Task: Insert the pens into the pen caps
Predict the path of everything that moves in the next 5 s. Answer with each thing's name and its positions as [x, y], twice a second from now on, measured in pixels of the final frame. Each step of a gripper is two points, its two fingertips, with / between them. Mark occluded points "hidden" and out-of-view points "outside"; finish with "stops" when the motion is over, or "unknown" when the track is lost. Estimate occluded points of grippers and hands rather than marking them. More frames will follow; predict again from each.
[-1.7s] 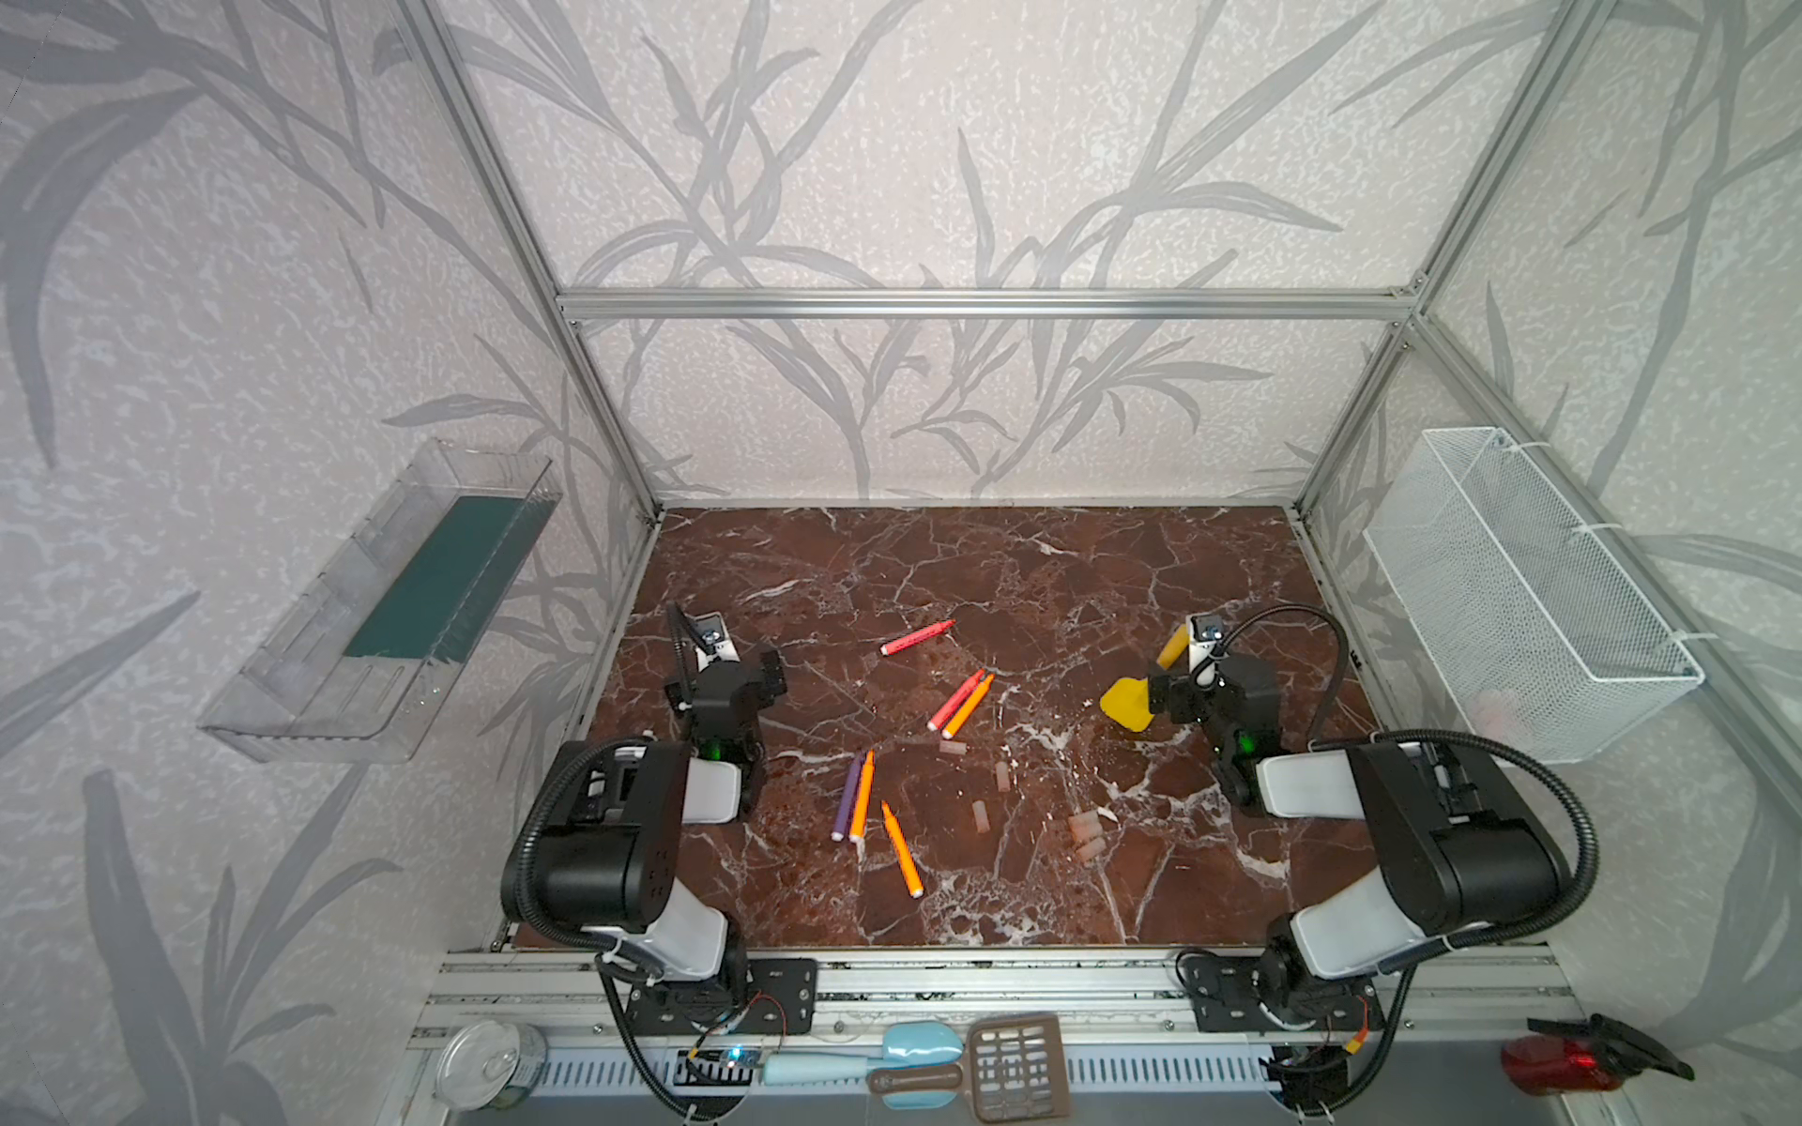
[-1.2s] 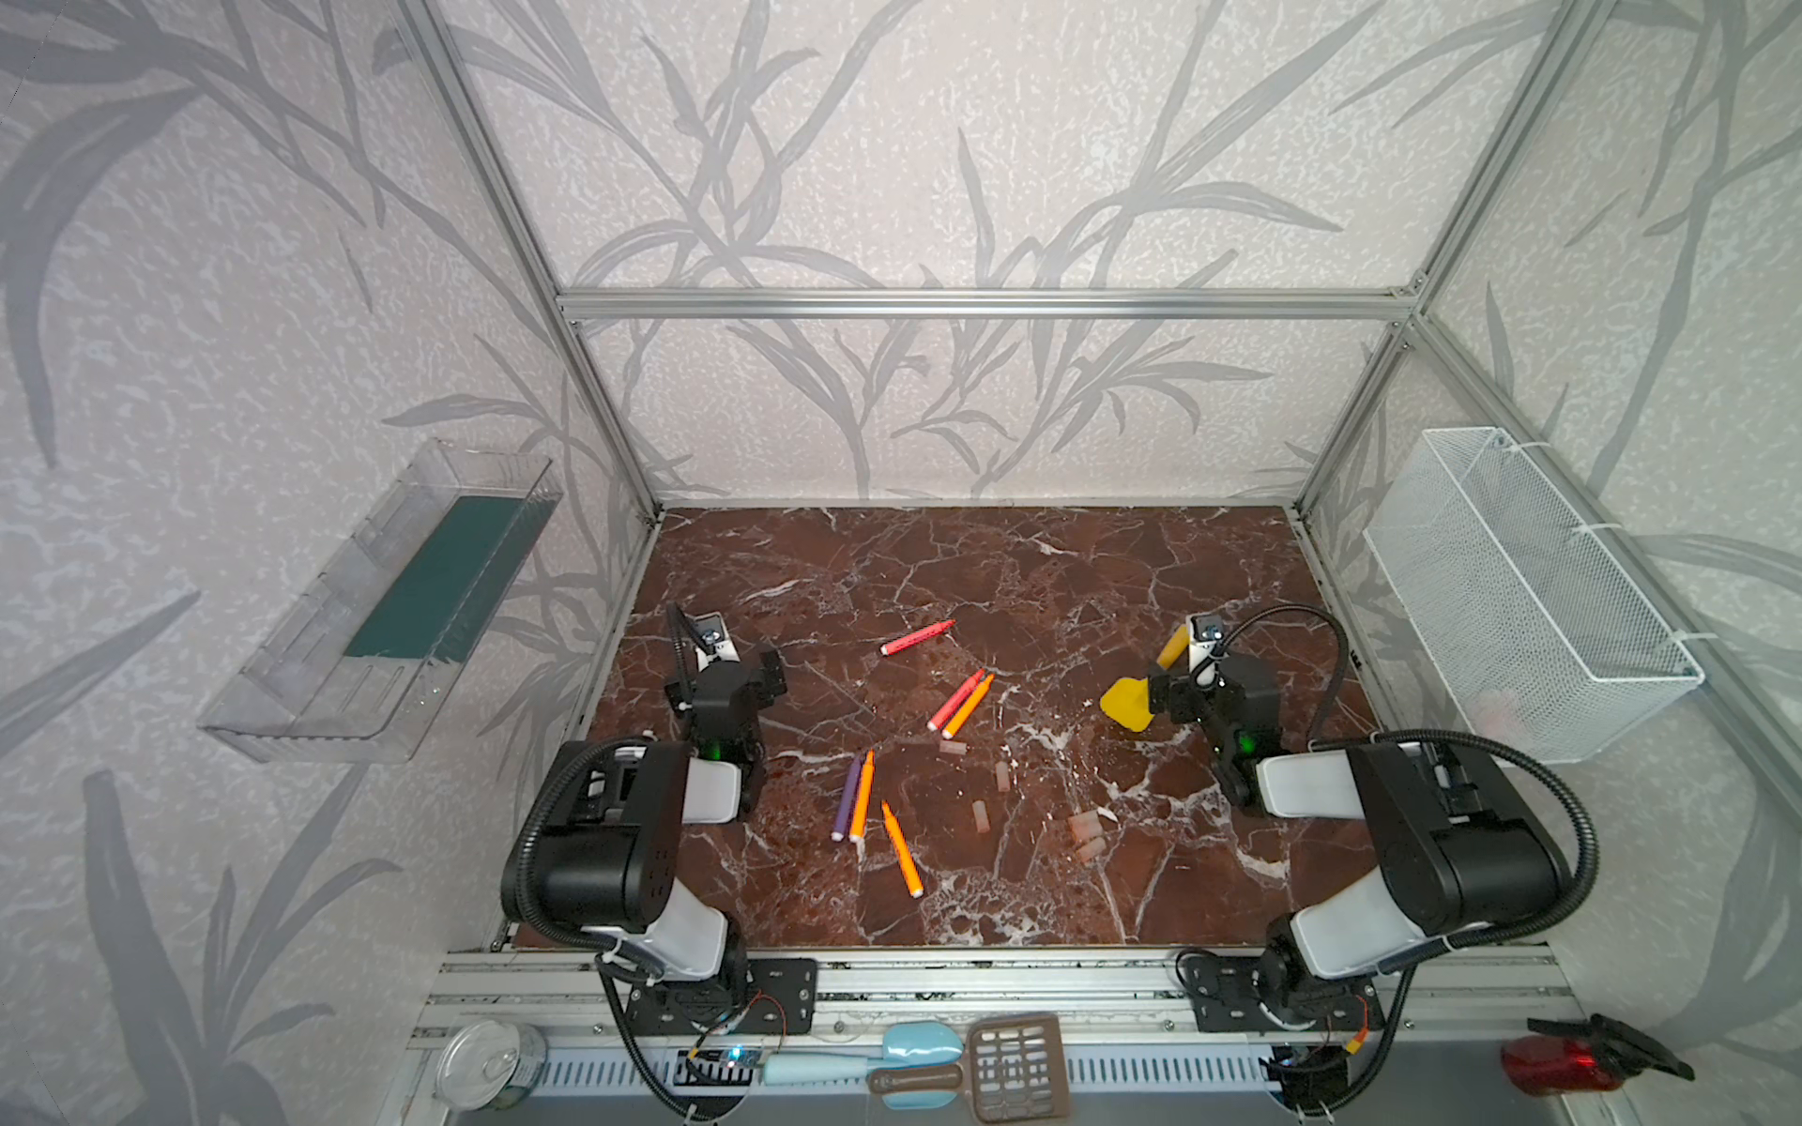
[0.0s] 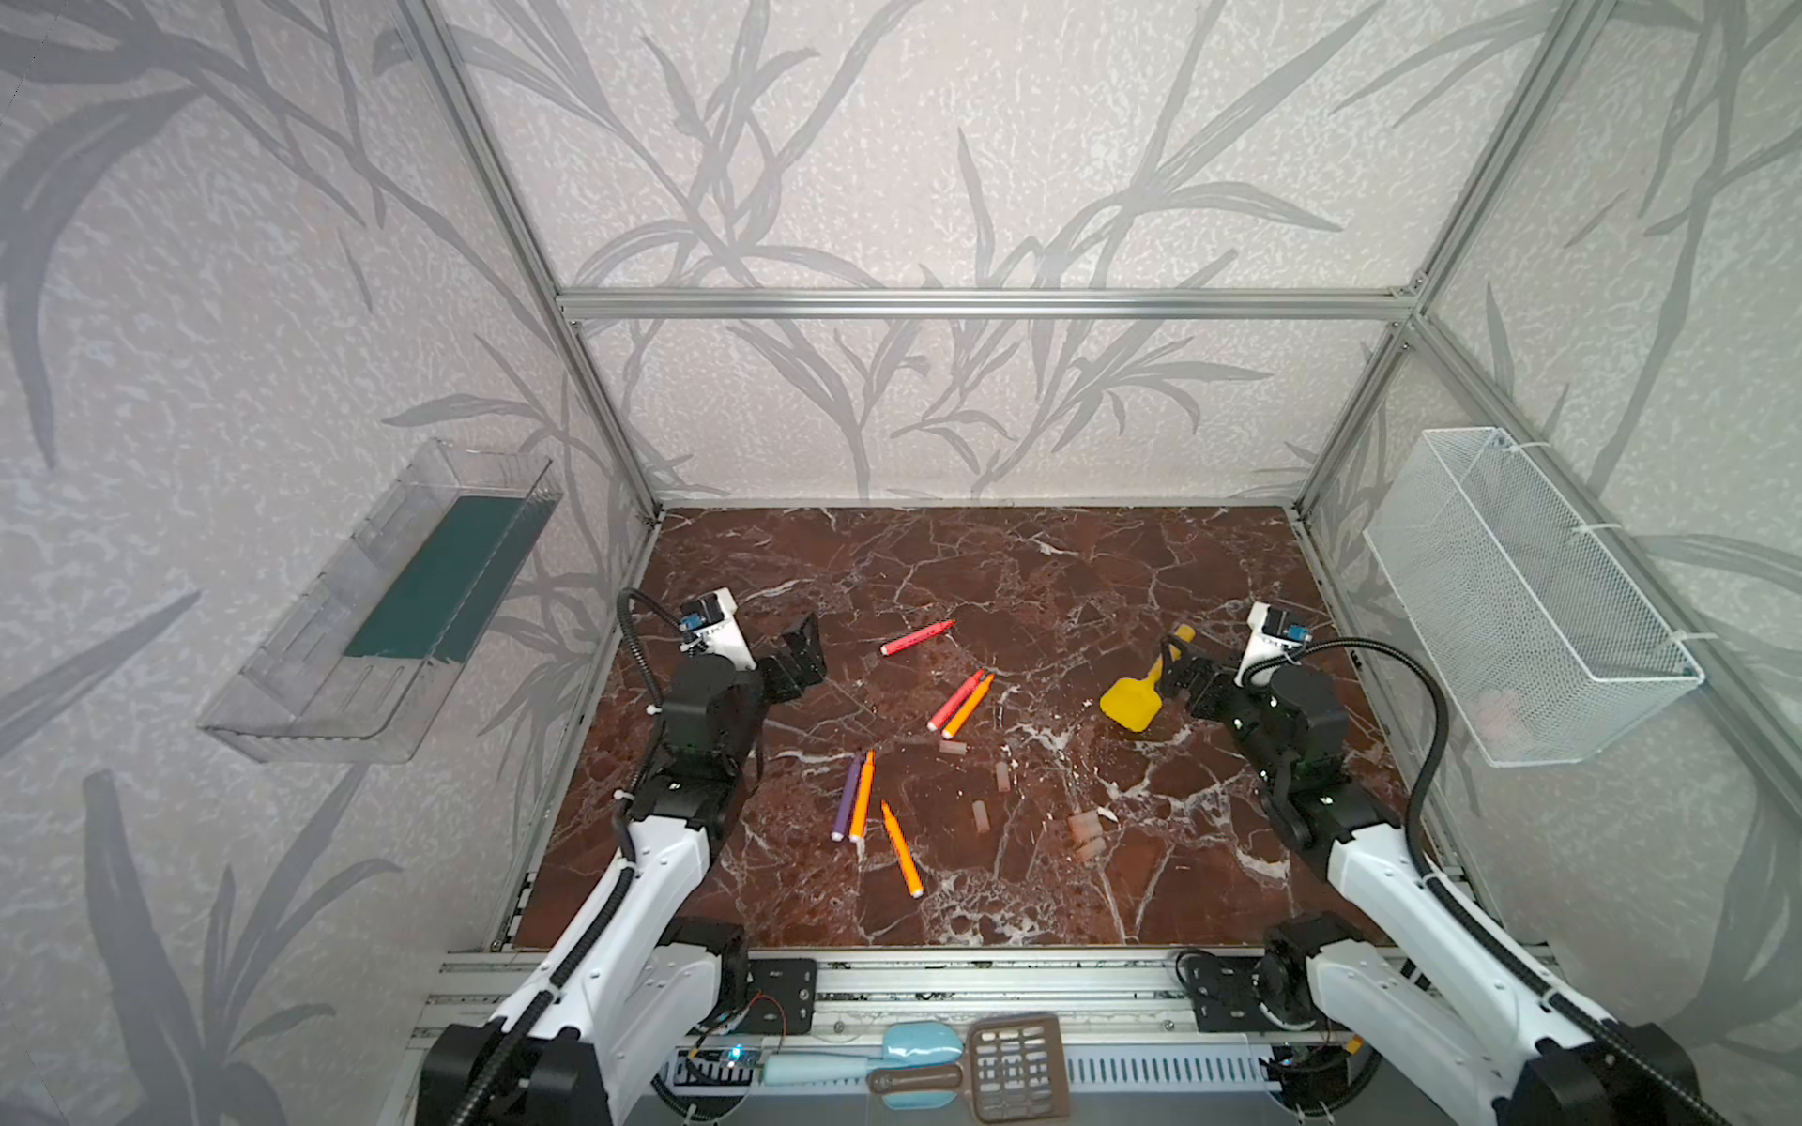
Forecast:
orange pen: [966, 704] [966, 704] [966, 704] [966, 704] hidden hidden hidden hidden [1011, 684] [1025, 692] [1029, 695]
left gripper: [797, 628]/[816, 622] [771, 633]/[797, 625] [878, 656]/[884, 684] [952, 692]/[963, 718] [962, 692]/[979, 720] [964, 696]/[986, 721] [963, 704]/[981, 719] [973, 700]/[988, 709] [995, 701]/[1009, 707] [1011, 712]/[1025, 718] [1013, 716]/[1027, 722]
right gripper: [1160, 676]/[1168, 639] [1157, 681]/[1166, 645] [1168, 692]/[1180, 664] [1177, 704]/[1188, 676] [1175, 702]/[1186, 676] [1174, 701]/[1185, 676] [1174, 701]/[1185, 676] [1153, 701]/[1163, 671] [1077, 726]/[1067, 684] [1042, 718]/[1028, 678] [1036, 718]/[1030, 680]

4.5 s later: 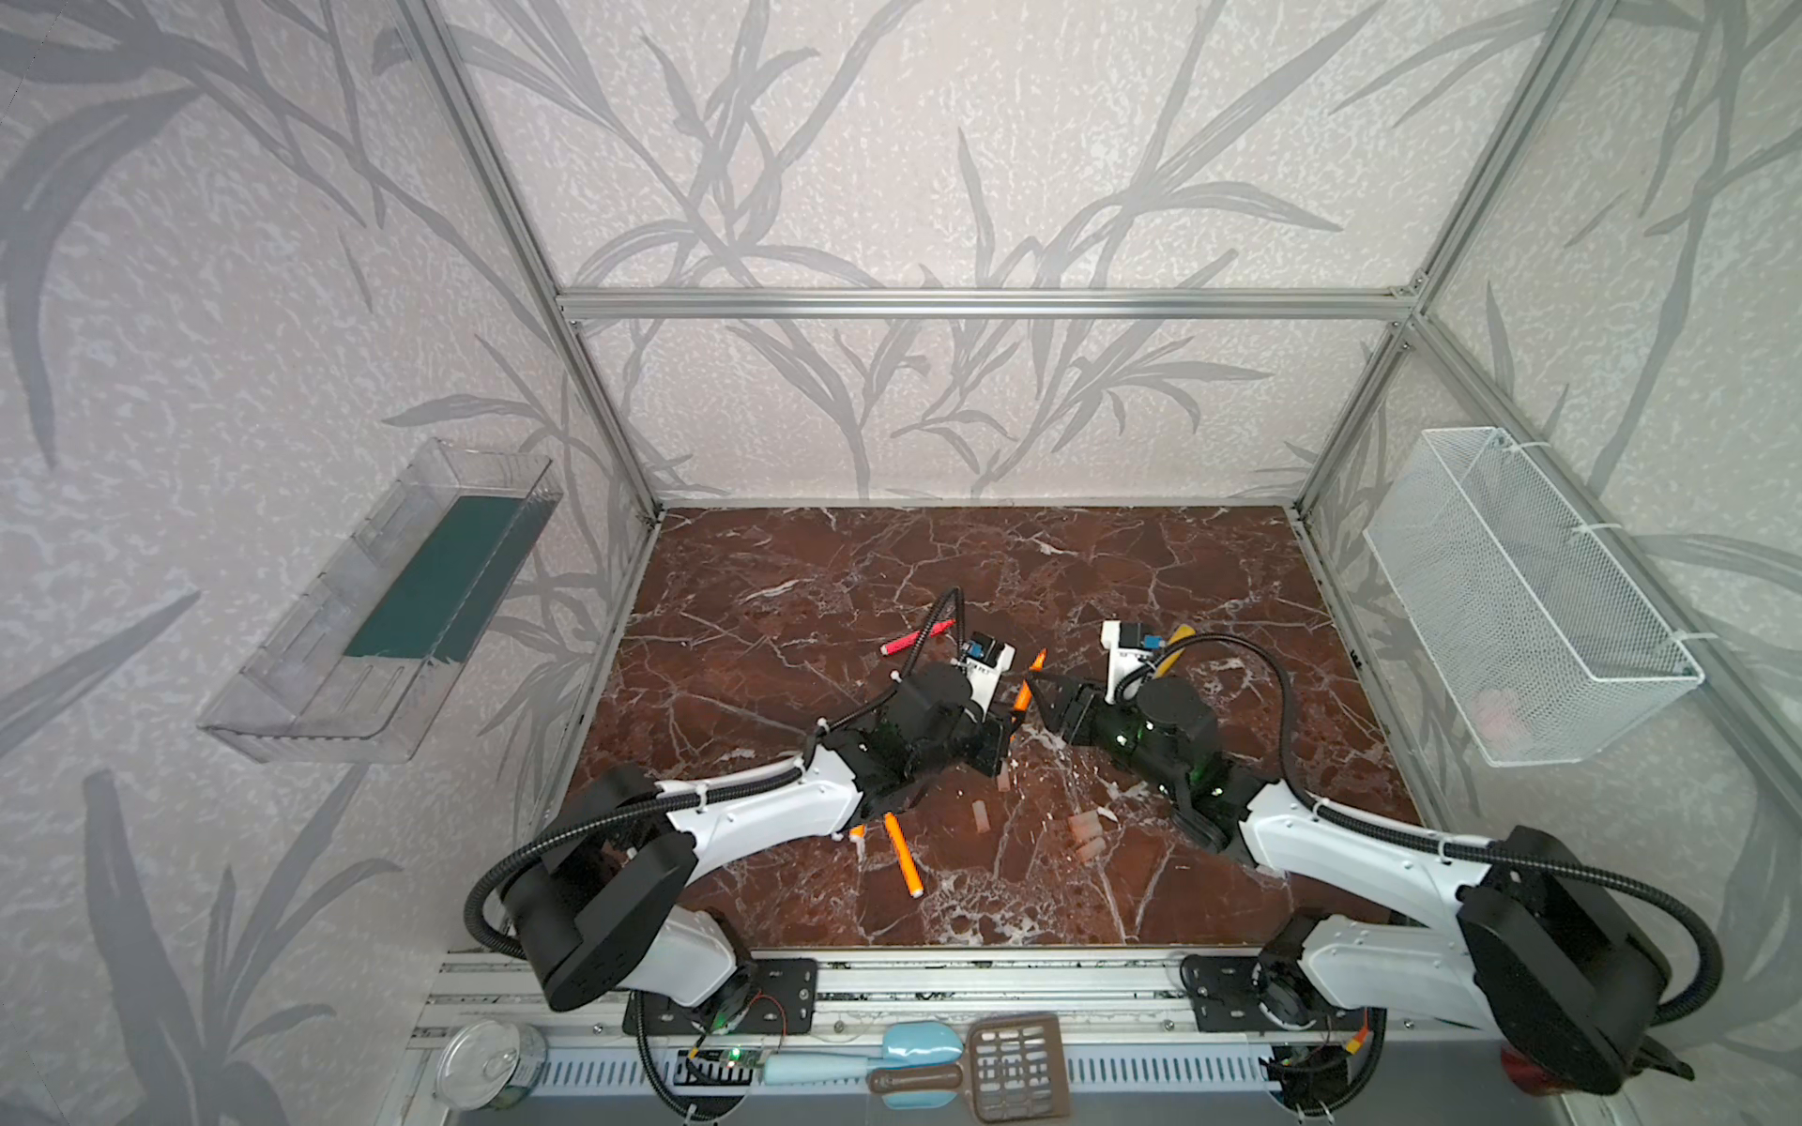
orange pen: [1025, 692] [1029, 695] [1027, 695] [995, 705] [945, 722] [901, 723] [864, 708] [856, 697] [879, 695] stops
left gripper: [1011, 712]/[1025, 718] [1013, 716]/[1027, 722] [1014, 716]/[1028, 722] [984, 724]/[1000, 728] [936, 740]/[954, 741] [893, 742]/[912, 742] [857, 728]/[877, 726] [850, 718]/[869, 717] [870, 718]/[890, 718] stops
right gripper: [1042, 718]/[1028, 678] [1036, 718]/[1030, 680] [1032, 721]/[1032, 685] [1043, 740]/[1042, 703] [1063, 768]/[1056, 730] [1066, 814]/[1053, 780] [1046, 837]/[1033, 809] [1010, 814]/[1002, 786] [971, 784]/[965, 756] [967, 778]/[961, 752] [993, 781]/[996, 765]

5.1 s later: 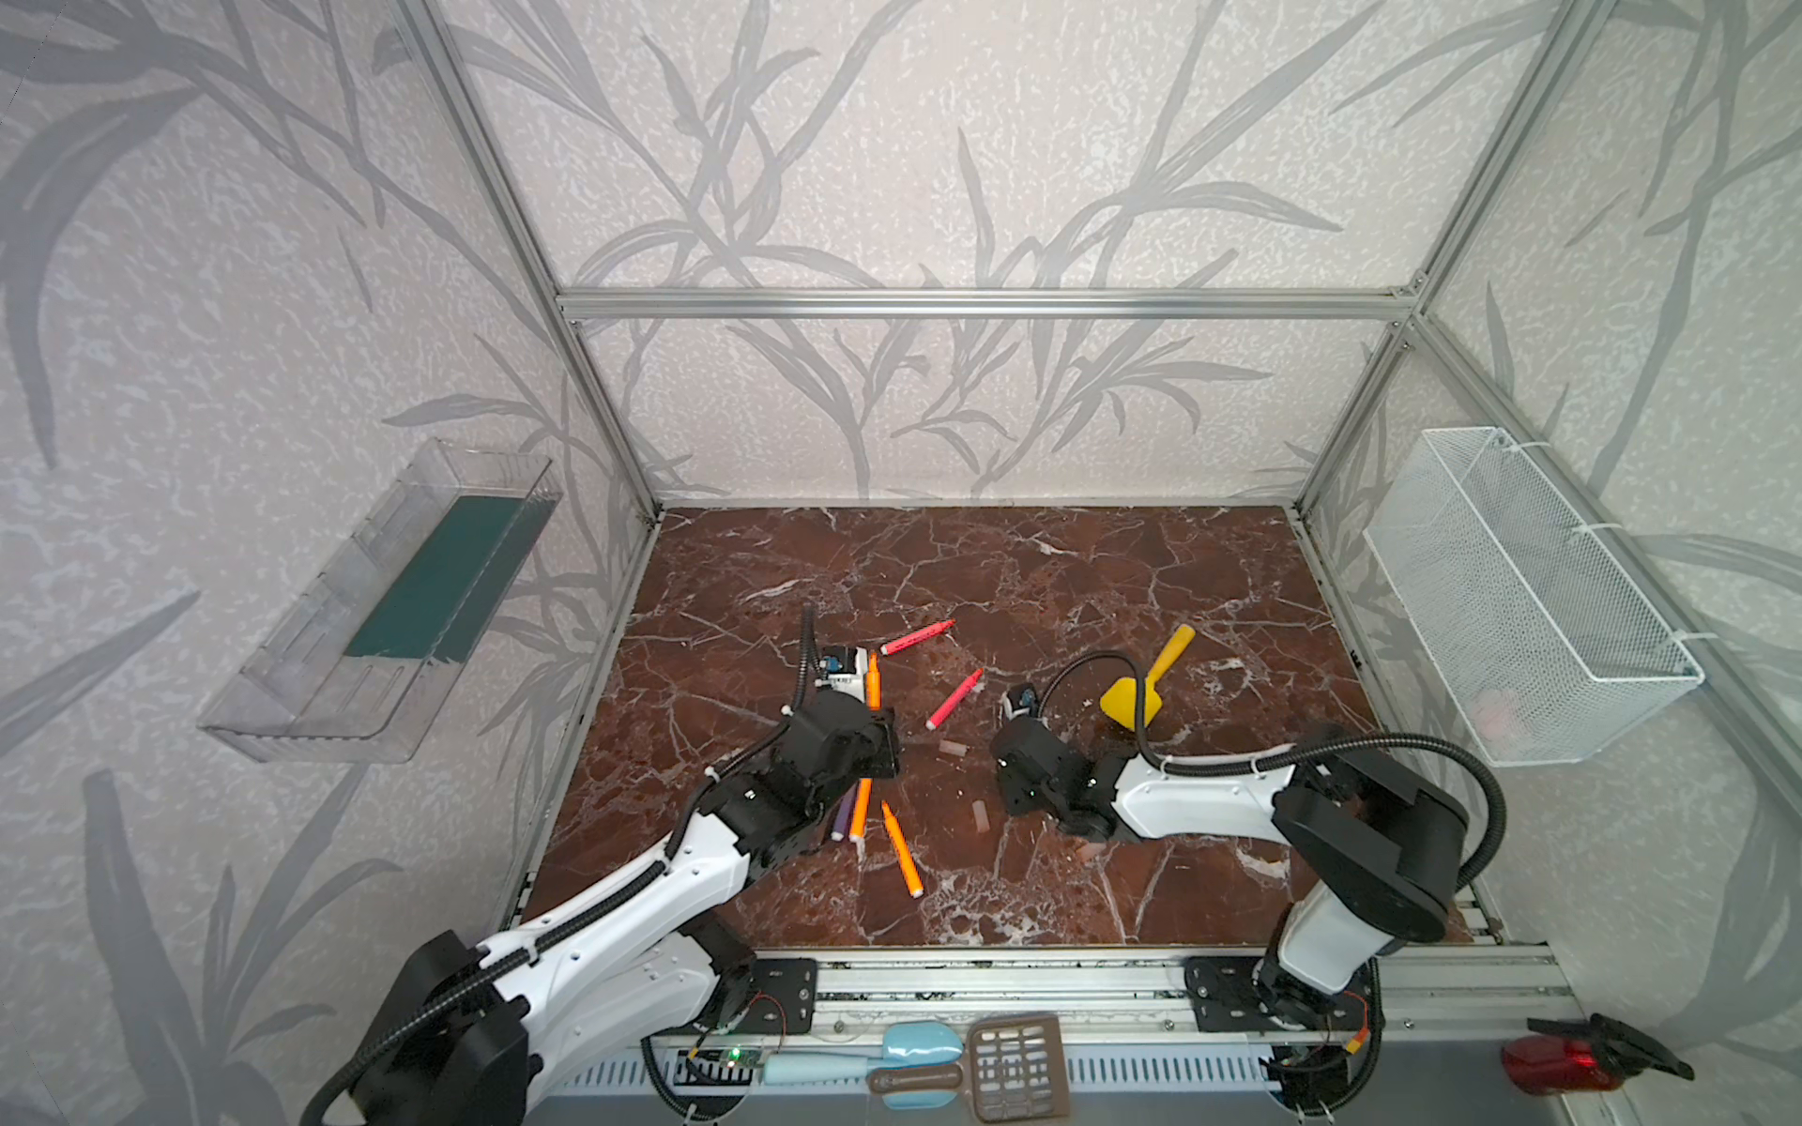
orange pen: [873, 690] [847, 701] [922, 726] [997, 757] [1042, 770] [1051, 773] [1052, 771] [1051, 765] [1039, 747] [1026, 729] [1024, 733]
translucent pen cap: hidden [1031, 738] [1076, 718] [1095, 705] [1088, 701] [1076, 702] [1071, 711] [1064, 714] [1050, 697] [1036, 680] [1034, 688]
left gripper: [864, 712]/[884, 712] [842, 721]/[862, 715] [913, 746]/[938, 744] [985, 776]/[1010, 781] [1028, 787]/[1050, 797] [1037, 791]/[1062, 796] [1038, 789]/[1063, 795] [1037, 785]/[1062, 790] [1026, 766]/[1050, 770] [1015, 748]/[1038, 750] [1013, 751]/[1036, 753]
right gripper: [1000, 783]/[1005, 768] [1028, 749]/[1036, 738] [1073, 729]/[1082, 716] [1092, 714]/[1102, 699] [1085, 710]/[1096, 696] [1074, 709]/[1085, 695] [1068, 714]/[1080, 700] [1062, 719]/[1074, 705] [1051, 726]/[1064, 710] [1040, 733]/[1054, 715] [1038, 735]/[1051, 716]

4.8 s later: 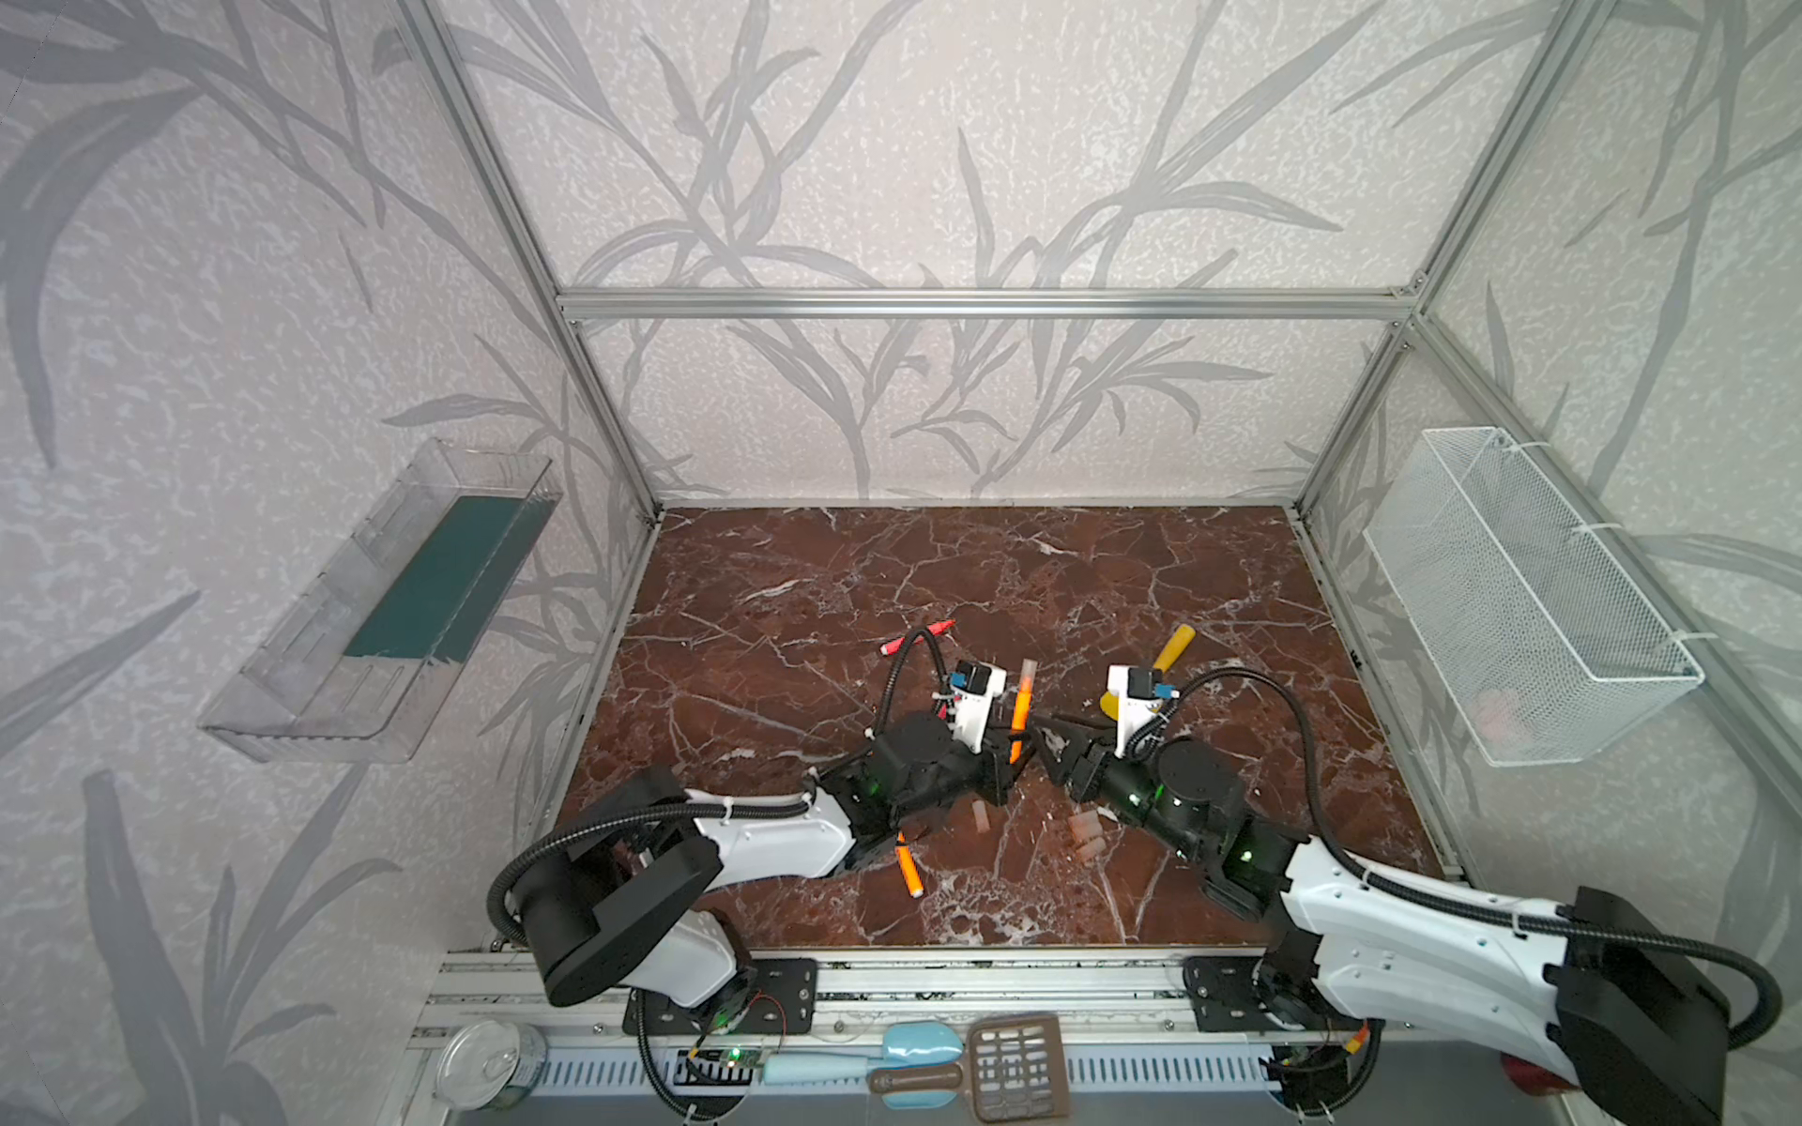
orange pen: [1019, 718] [1032, 756] [1040, 770] [1042, 768] [1032, 752] [1008, 736] [989, 729] [983, 729] [983, 735] [921, 631] hidden
translucent pen cap: [1028, 670] [1045, 714] [1056, 733] [1059, 731] [1049, 717] [1025, 704] [1006, 699] [1000, 701] [1002, 707] [926, 594] hidden
left gripper: [1008, 738]/[1031, 738] [1021, 771]/[1043, 776] [1027, 786]/[1049, 792] [1028, 787]/[1050, 792] [1018, 770]/[1040, 778] [994, 750]/[1015, 759] [975, 742]/[995, 750] [969, 746]/[991, 754] [966, 752]/[988, 760] [909, 653]/[935, 653] [846, 678]/[868, 679]
right gripper: [1033, 738]/[1048, 718] [1046, 731]/[1056, 714] [1052, 726]/[1062, 710] [1053, 720]/[1063, 706] [1046, 708]/[1056, 692] [1026, 697]/[1036, 678] [1008, 694]/[1017, 674] [1000, 698]/[1011, 678] [1000, 701]/[1011, 681] [986, 732]/[1036, 709] [1079, 714]/[1103, 685]

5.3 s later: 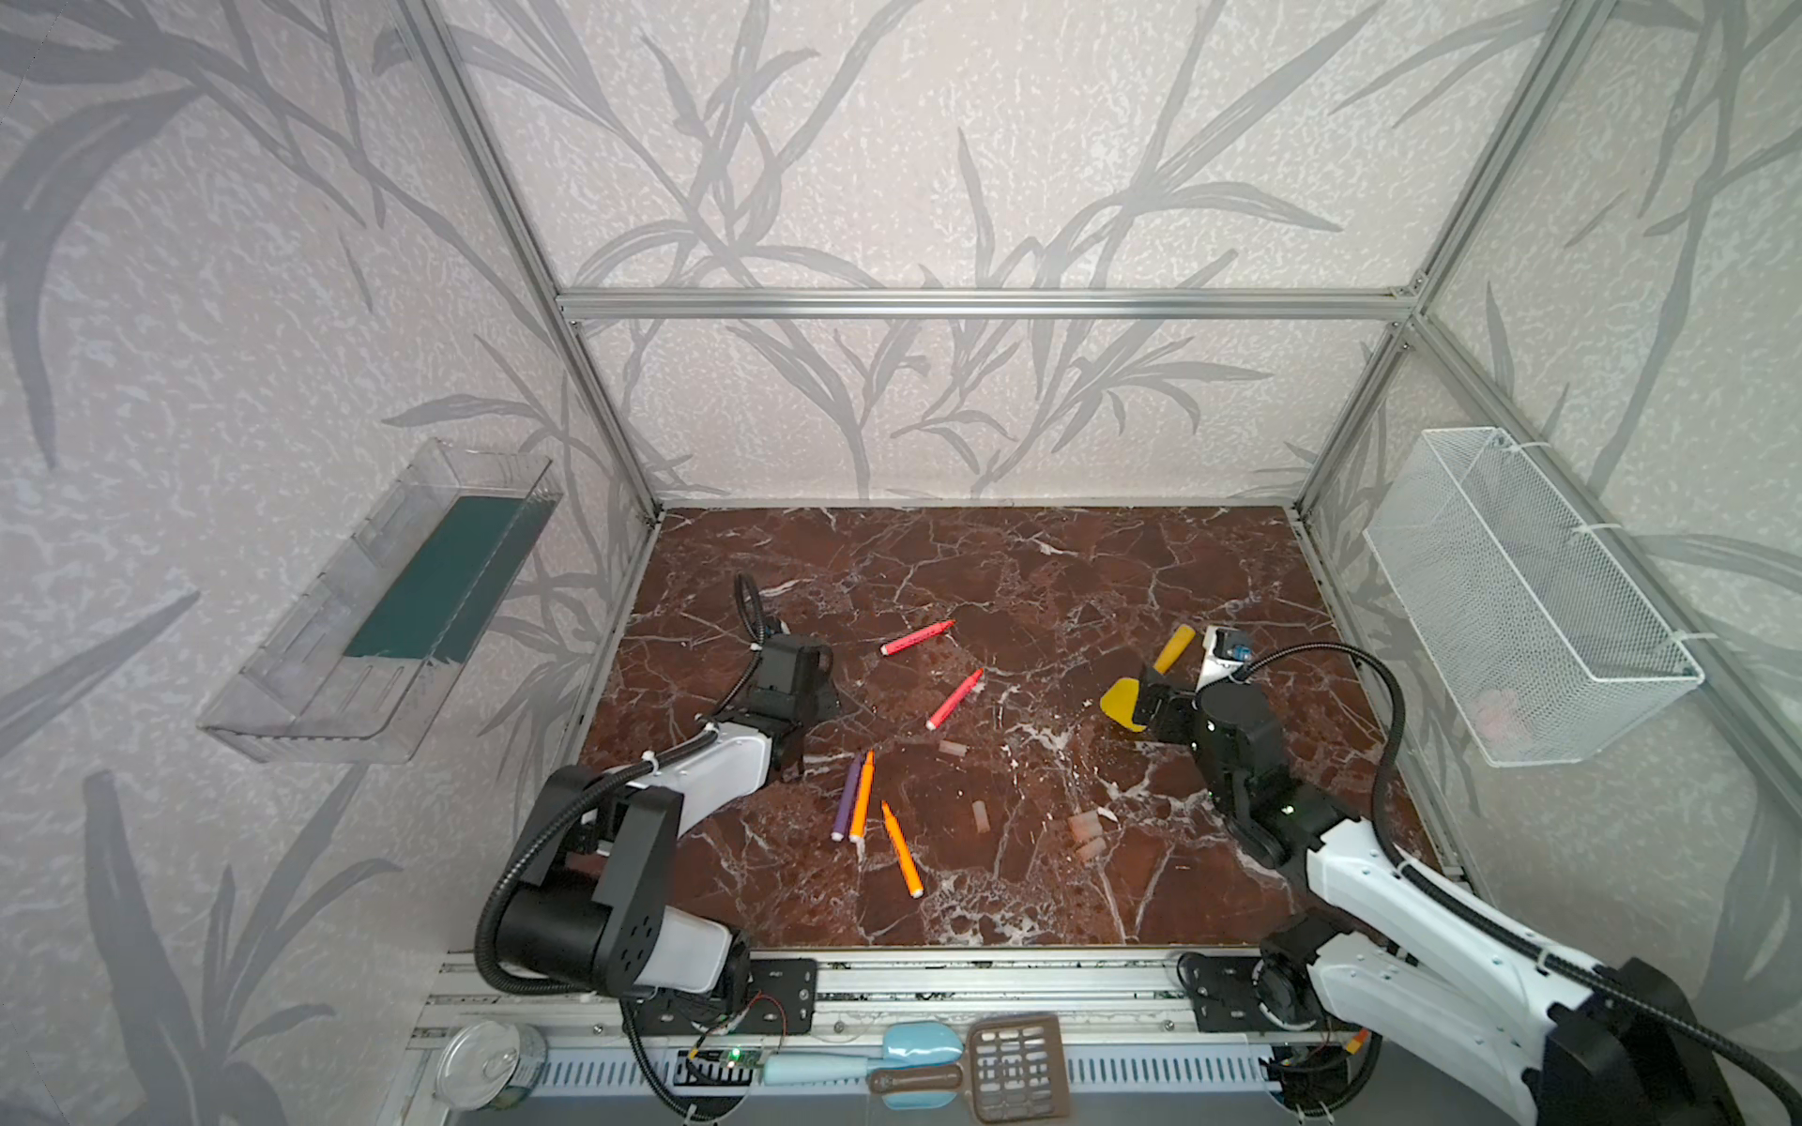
left gripper: [808, 692]/[828, 695] [816, 695]/[836, 695] [810, 683]/[831, 680] [803, 674]/[829, 669] [792, 656]/[822, 651] [780, 644]/[806, 639] [856, 653]/[868, 674] [941, 676]/[958, 702] [952, 692]/[974, 718] [946, 698]/[966, 715] [946, 704]/[960, 712]

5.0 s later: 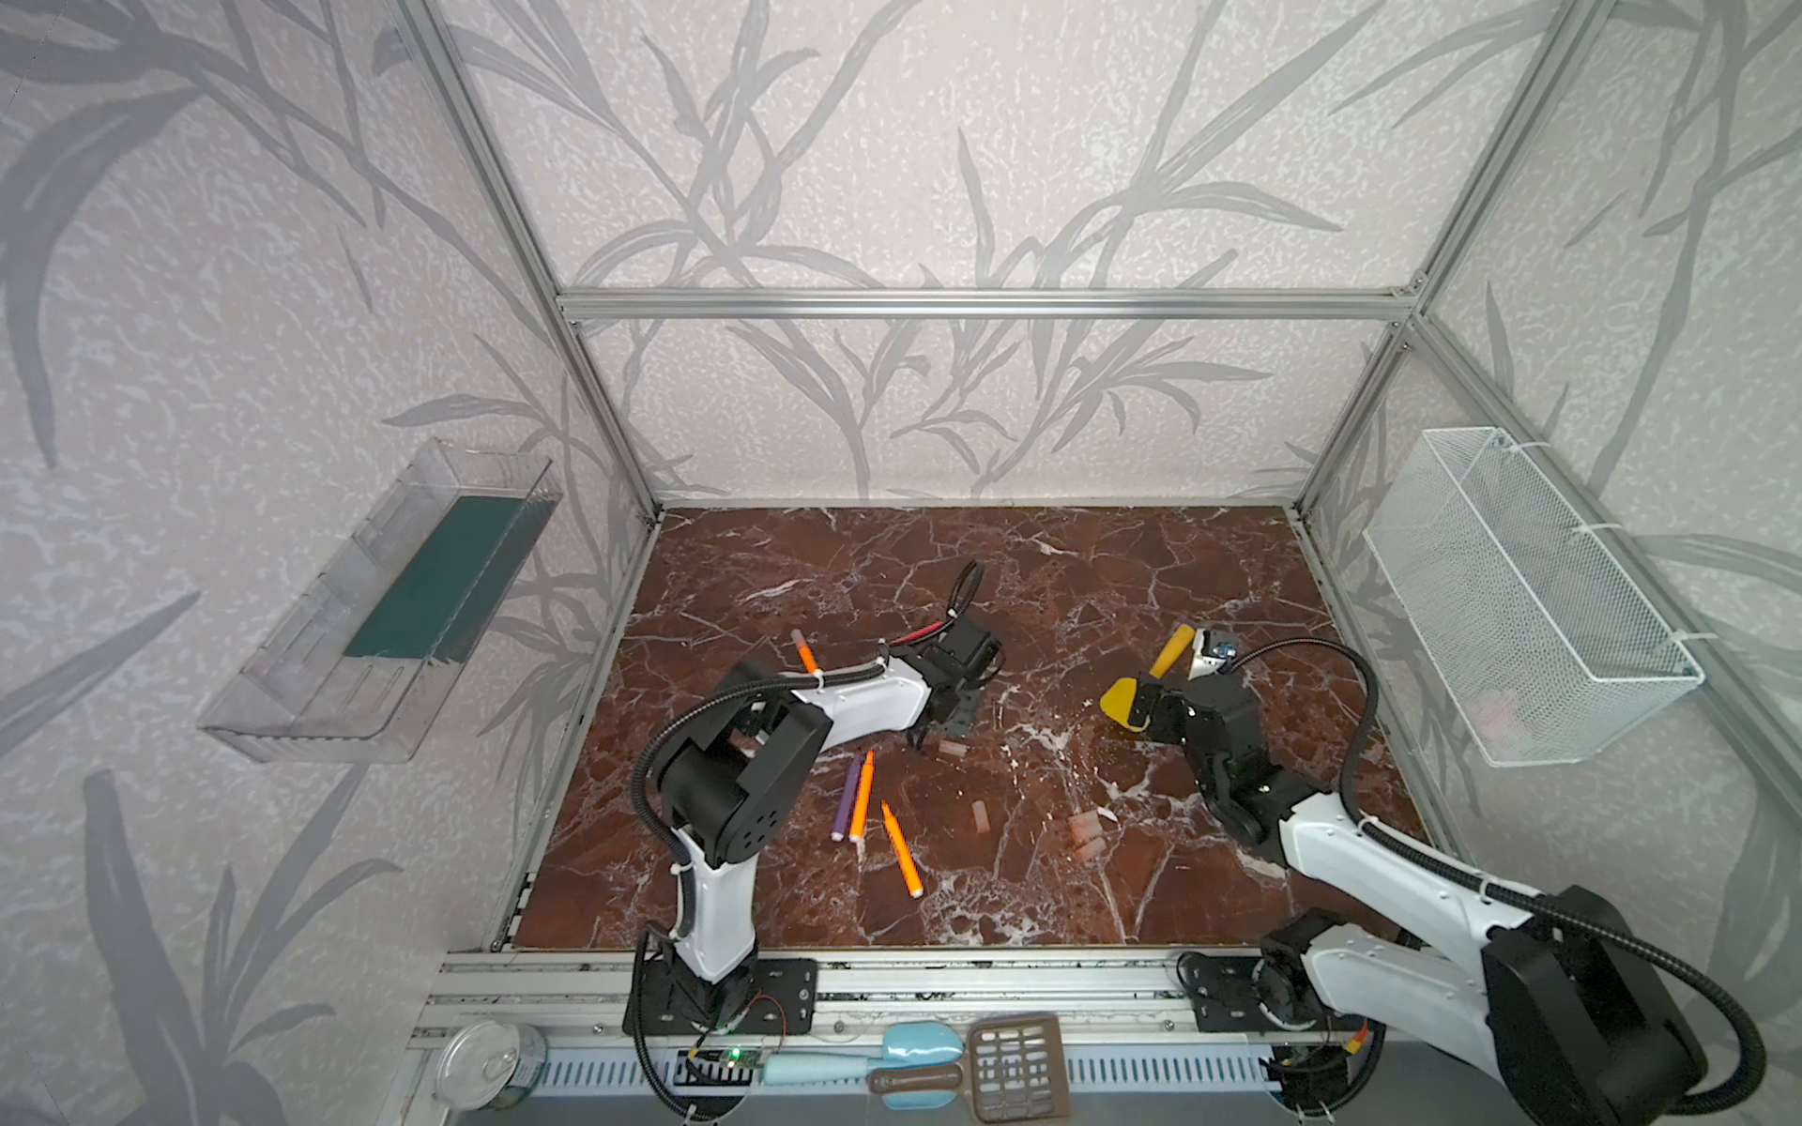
pink pen: hidden hidden [915, 661] [939, 675] [963, 689] [990, 702] [1017, 715] [1013, 721] [997, 717] [920, 691] [805, 656]
left gripper: [946, 704]/[960, 712] [938, 690]/[952, 696] [907, 681]/[926, 683] [927, 697]/[945, 699] [948, 712]/[965, 715] [972, 725]/[989, 731] [997, 738]/[1014, 746] [996, 742]/[1013, 750] [984, 736]/[1001, 745] [913, 713]/[931, 716] [805, 681]/[825, 676]
right gripper: [1132, 709]/[1140, 678] [1130, 709]/[1140, 678] [1128, 713]/[1137, 678] [1074, 737]/[1070, 699] [1030, 756]/[1017, 714] [1027, 751]/[1017, 710] [1025, 746]/[1017, 707] [1027, 753]/[1017, 710] [1021, 754]/[1010, 709] [1019, 776]/[1005, 735] [1022, 816]/[1005, 783]

